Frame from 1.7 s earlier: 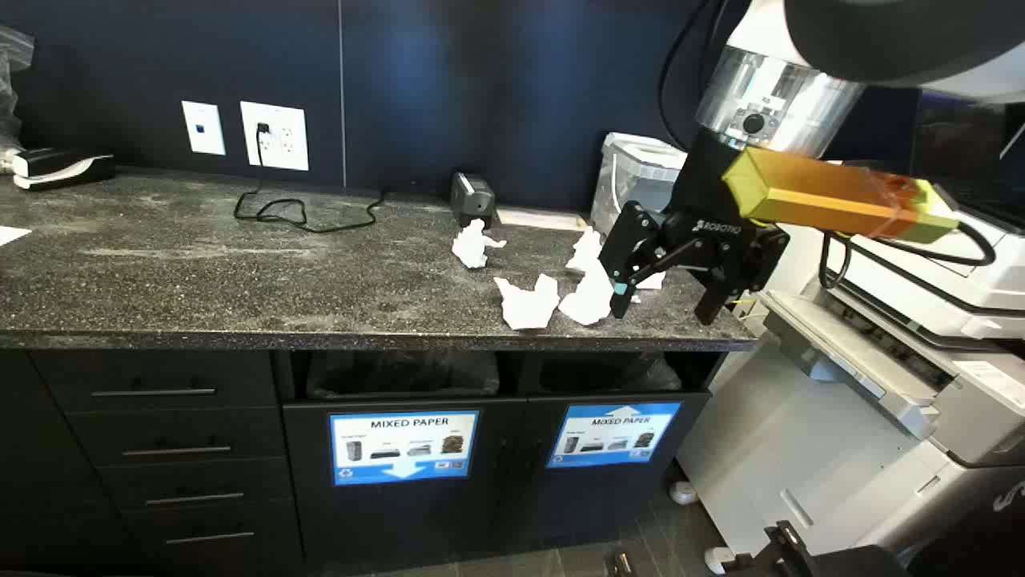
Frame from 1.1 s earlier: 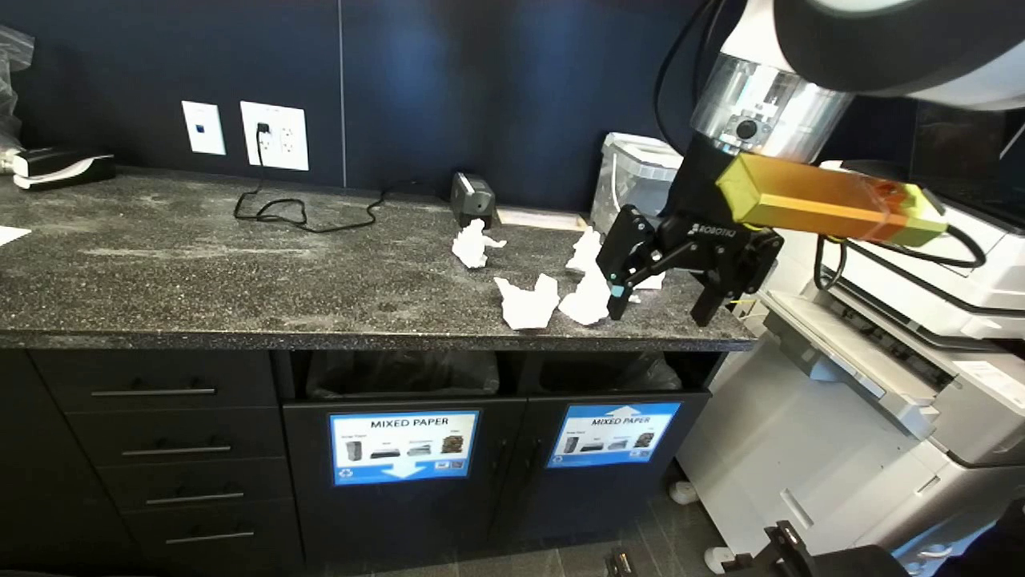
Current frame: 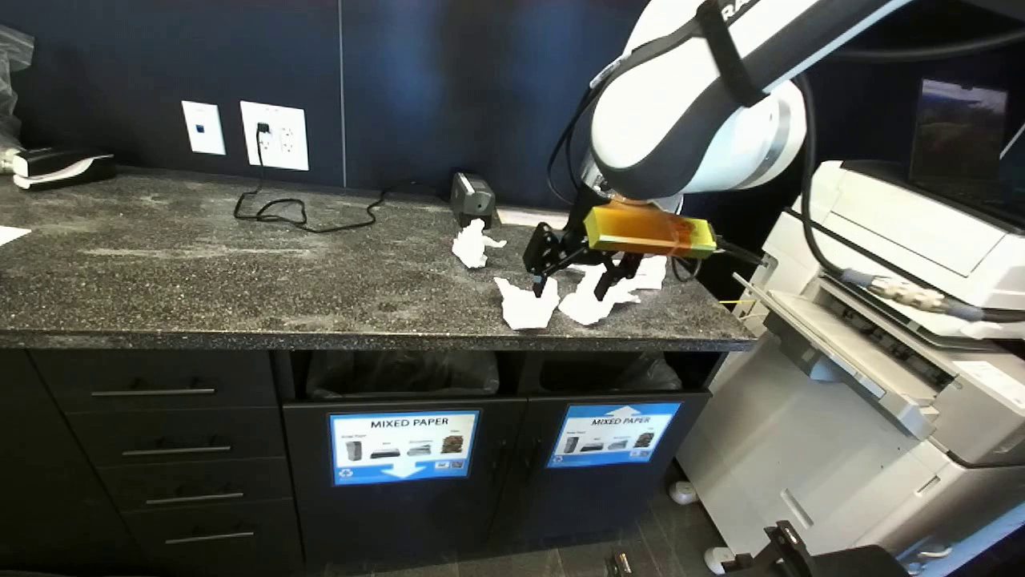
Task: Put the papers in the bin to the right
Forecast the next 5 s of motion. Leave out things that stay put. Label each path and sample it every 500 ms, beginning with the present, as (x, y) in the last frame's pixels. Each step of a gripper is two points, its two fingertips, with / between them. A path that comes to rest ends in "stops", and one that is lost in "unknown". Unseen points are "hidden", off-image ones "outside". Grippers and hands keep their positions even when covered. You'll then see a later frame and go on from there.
crumpled white paper: (527, 303) (527, 303) (527, 303) (527, 303) (527, 304) (526, 307) (525, 307) (524, 316) (546, 335) (573, 366) (587, 381)
gripper: (595, 294)/(539, 293) (570, 295)/(521, 292) (552, 293)/(504, 291) (545, 305)/(498, 305) (547, 310)/(501, 310) (545, 315)/(503, 316) (531, 315)/(515, 316) (525, 325)/(517, 326) (545, 347)/(537, 349) (571, 376)/(562, 377) (583, 393)/(574, 394)

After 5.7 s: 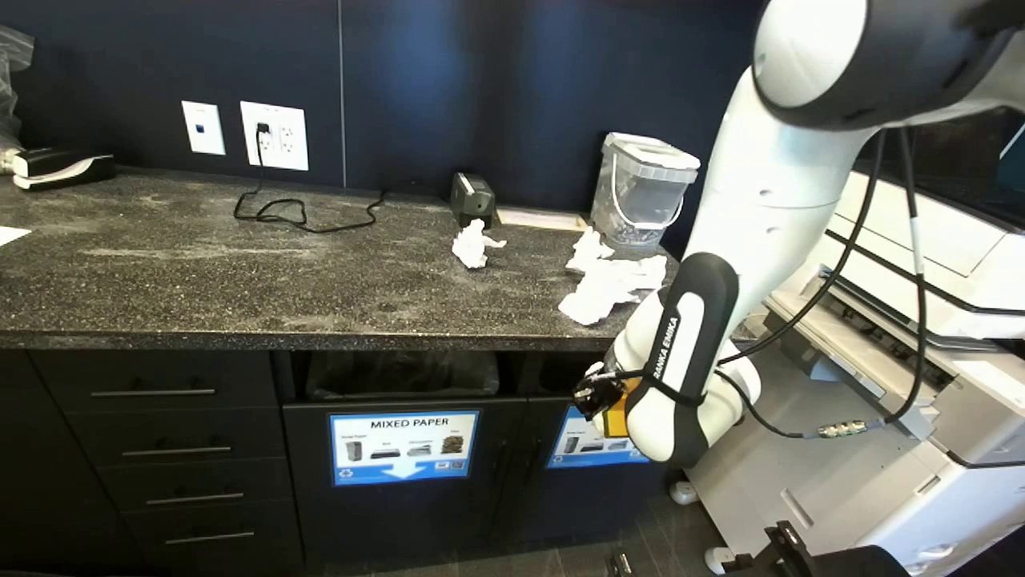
crumpled white paper: (602, 397) (600, 384) (594, 374) (593, 370) hidden hidden hidden hidden hidden hidden hidden
gripper: (594, 416)/(586, 416) (588, 401)/(581, 401) (579, 382)/(573, 381) (568, 376)/(562, 376) (563, 368)/(556, 367) (568, 372)/(545, 373) (581, 372)/(545, 376) (594, 373)/(555, 378) (589, 385)/(547, 392) (592, 319)/(549, 330) (548, 218)/(503, 223)

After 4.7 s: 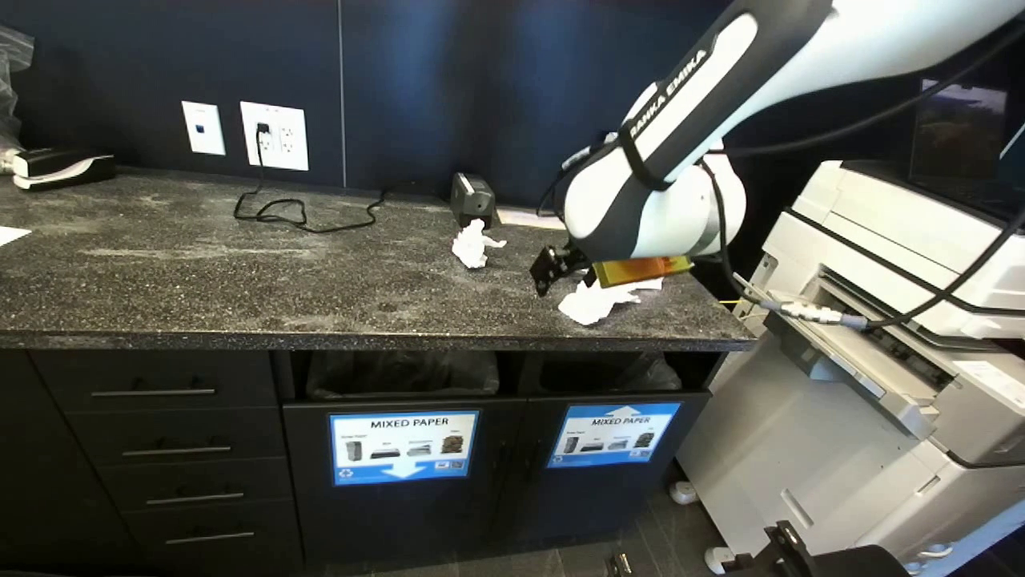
small crumpled white paper: (472, 245) (472, 245) (472, 245) (472, 245) (472, 245) (472, 245) (472, 245) (475, 246) (480, 247) (486, 255) (499, 274)
gripper: (585, 284)/(542, 294) (526, 203)/(480, 206) (510, 209)/(468, 213) (509, 209)/(470, 214) (501, 222)/(463, 227) (499, 235)/(463, 239) (499, 241)/(464, 245) (492, 246)/(468, 249) (483, 251)/(478, 252) (490, 257)/(486, 259) (497, 276)/(493, 278)

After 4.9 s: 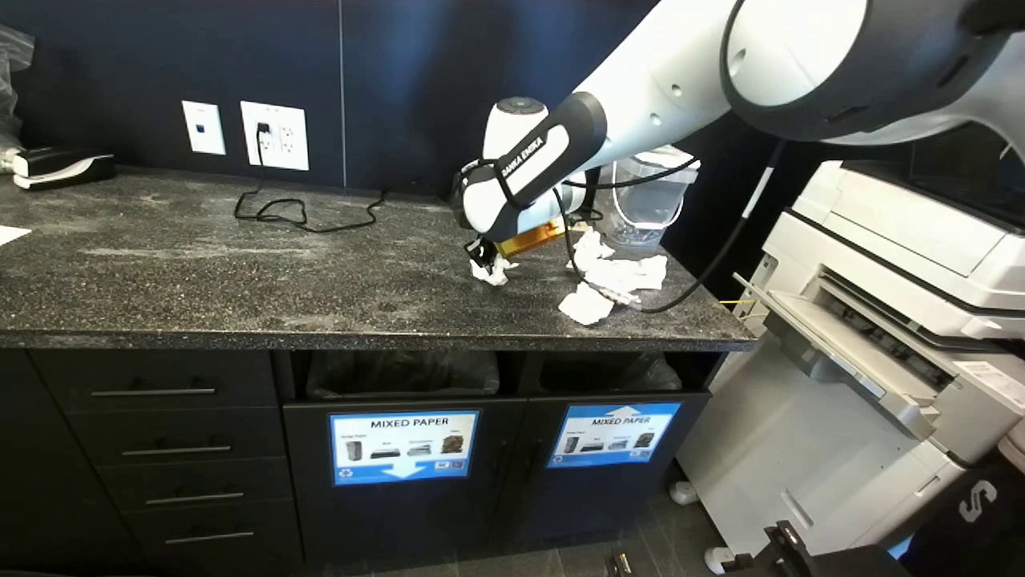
small crumpled white paper: (492, 264) (518, 299) (546, 332) (577, 363) (609, 394) (600, 396) (597, 385) (593, 376) (591, 372) hidden hidden
gripper: (494, 269)/(490, 271) (514, 300)/(509, 302) (556, 342)/(551, 343) (609, 397)/(604, 398) (607, 398)/(601, 399) (595, 409)/(589, 409) (594, 393)/(589, 393) (587, 378)/(582, 377) (579, 373)/(575, 373) (572, 366)/(568, 365) (579, 369)/(557, 369)

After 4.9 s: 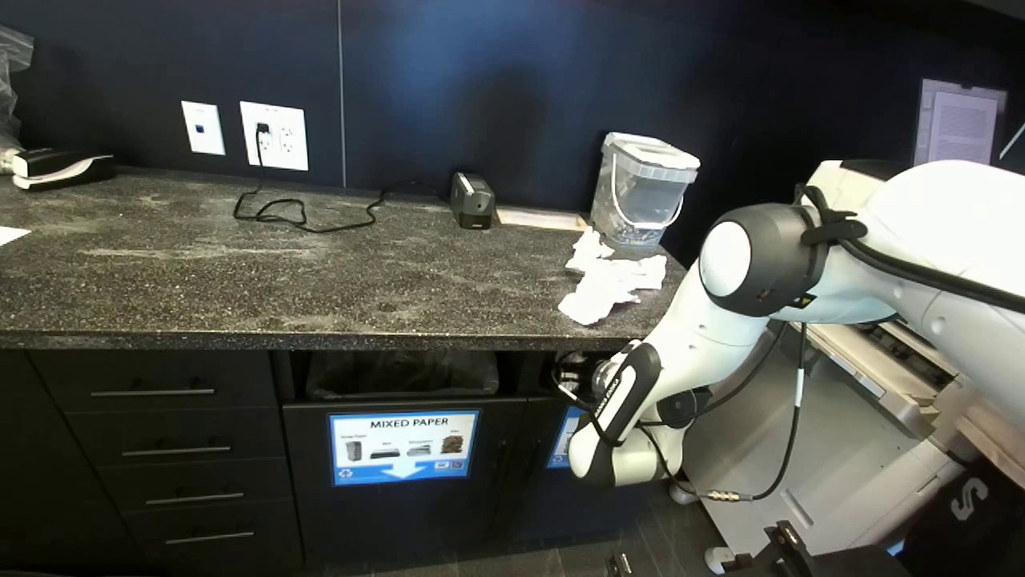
gripper: (576, 368)/(559, 368) (587, 369)/(553, 369) (599, 372)/(562, 375) (606, 381)/(566, 389) (610, 360)/(567, 366) (633, 321)/(584, 316) (620, 289)/(573, 270) (620, 299)/(579, 278) (612, 303)/(575, 281) (615, 315)/(579, 294) (616, 313)/(587, 298)

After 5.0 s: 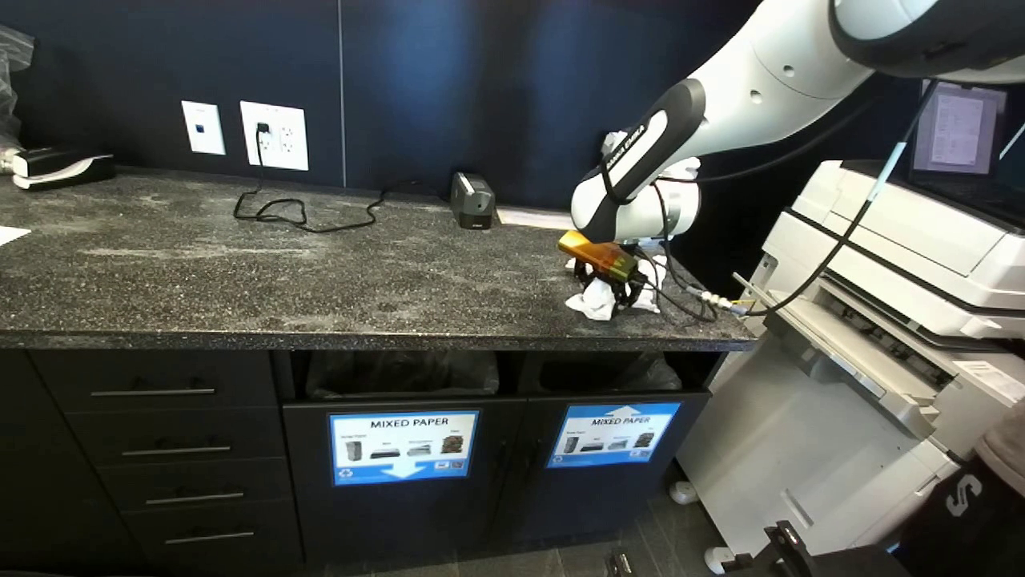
large crumpled white paper: (605, 295) (608, 295) (601, 301) (607, 341) (603, 380) (595, 403) (590, 399) (588, 389) (587, 379) (585, 374) hidden
gripper: (616, 313)/(587, 298) (610, 307)/(601, 303) (603, 312)/(594, 310) (613, 348)/(604, 346) (613, 388)/(603, 388) (596, 408)/(587, 409) (589, 409)/(581, 409) (588, 391)/(580, 391) (591, 384)/(583, 383) (581, 371)/(575, 370) (577, 375)/(567, 374)

